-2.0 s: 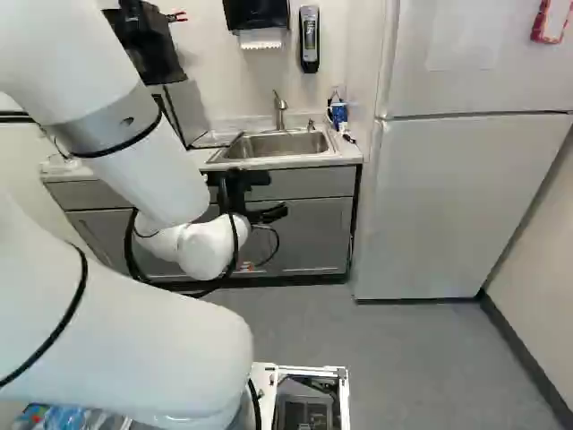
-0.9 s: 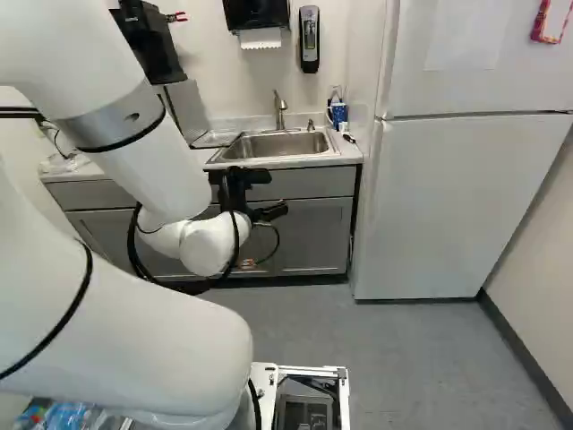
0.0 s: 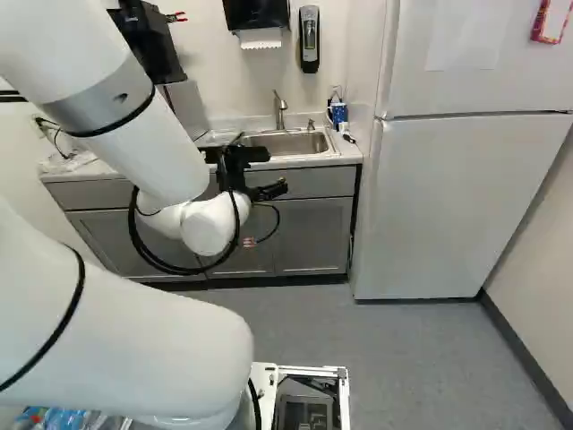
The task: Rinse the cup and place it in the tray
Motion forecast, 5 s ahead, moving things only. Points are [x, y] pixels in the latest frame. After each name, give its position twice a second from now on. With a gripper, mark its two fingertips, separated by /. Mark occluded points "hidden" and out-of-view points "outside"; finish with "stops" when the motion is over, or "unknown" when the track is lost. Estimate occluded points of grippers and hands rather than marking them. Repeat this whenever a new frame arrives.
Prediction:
robot gripper: [227, 183]/[282, 180] [227, 170]/[282, 168] [227, 158]/[282, 155] [227, 146]/[282, 143] [227, 138]/[282, 136] [226, 133]/[281, 131] [226, 123]/[281, 122] [226, 115]/[281, 114] [226, 107]/[281, 107] [226, 101]/[281, 101] [226, 93]/[281, 93]

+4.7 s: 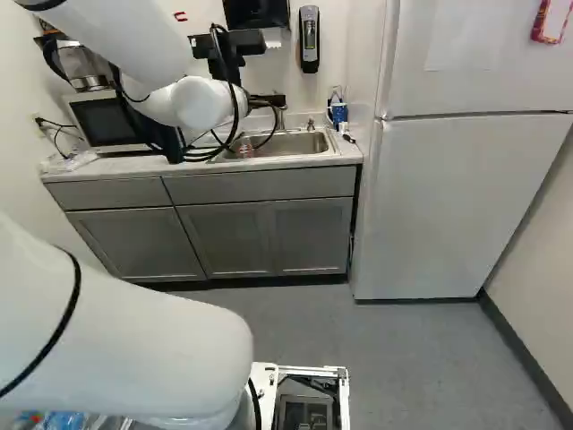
dark blue cup: [169, 145] [169, 145] [169, 145] [169, 145] [171, 145] [172, 145] [167, 147] [161, 149] [158, 152] [148, 156] [138, 160]
robot gripper: [226, 99]/[281, 99] [226, 90]/[281, 90] [226, 82]/[280, 82] stops

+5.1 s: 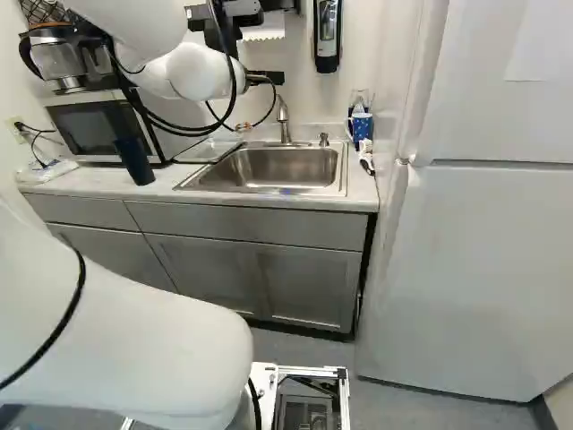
dark blue cup: [135, 161] [130, 164] [129, 166] [125, 169] [120, 171] [120, 171] [120, 171] [120, 171] [120, 171] hidden hidden
robot gripper: [226, 80]/[280, 80] [226, 80]/[280, 80] [226, 80]/[280, 80] [226, 80]/[280, 80] [227, 82]/[281, 82] [230, 89]/[282, 88] [235, 98]/[283, 95] [240, 106]/[284, 103] [245, 111]/[286, 107] [246, 109]/[285, 106] [246, 105]/[285, 101]

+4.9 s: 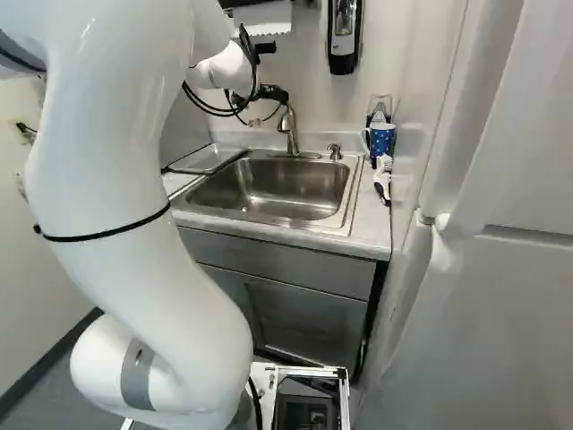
robot gripper: [246, 106]/[285, 102] [244, 102]/[284, 99] [243, 99]/[285, 96] [244, 102]/[288, 99] [248, 110]/[294, 107] [254, 130]/[301, 127] [256, 144]/[303, 141] [251, 146]/[298, 144] [236, 148]/[285, 147] [218, 150]/[269, 149] [205, 153]/[253, 150]

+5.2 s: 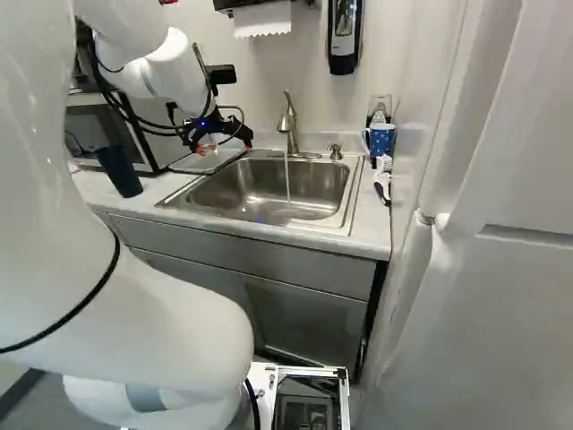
robot gripper: [201, 155]/[248, 150] [187, 156]/[233, 150] [168, 160]/[217, 152] [150, 163]/[200, 154] [131, 167]/[184, 156] [114, 170]/[165, 160] [104, 172]/[155, 165] [98, 176]/[150, 169] [94, 175]/[147, 169] [91, 174]/[144, 168] [90, 173]/[143, 167]

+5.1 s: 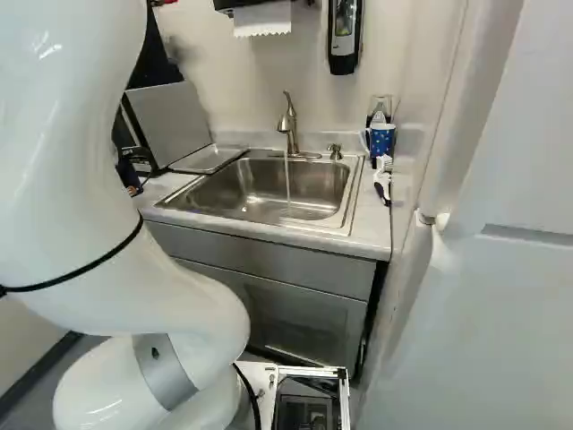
dark blue cup: [120, 171] [120, 171] [120, 171] [120, 171] hidden hidden hidden hidden [148, 137] [160, 128] [177, 125]
robot gripper: [90, 173]/[142, 167] [89, 170]/[141, 165] [88, 169]/[141, 165] [88, 169]/[141, 166] [91, 170]/[141, 168] [101, 171]/[135, 168] [105, 169]/[137, 165] [117, 155]/[148, 152] [132, 142]/[162, 139] [145, 133]/[176, 130] [162, 130]/[192, 127]

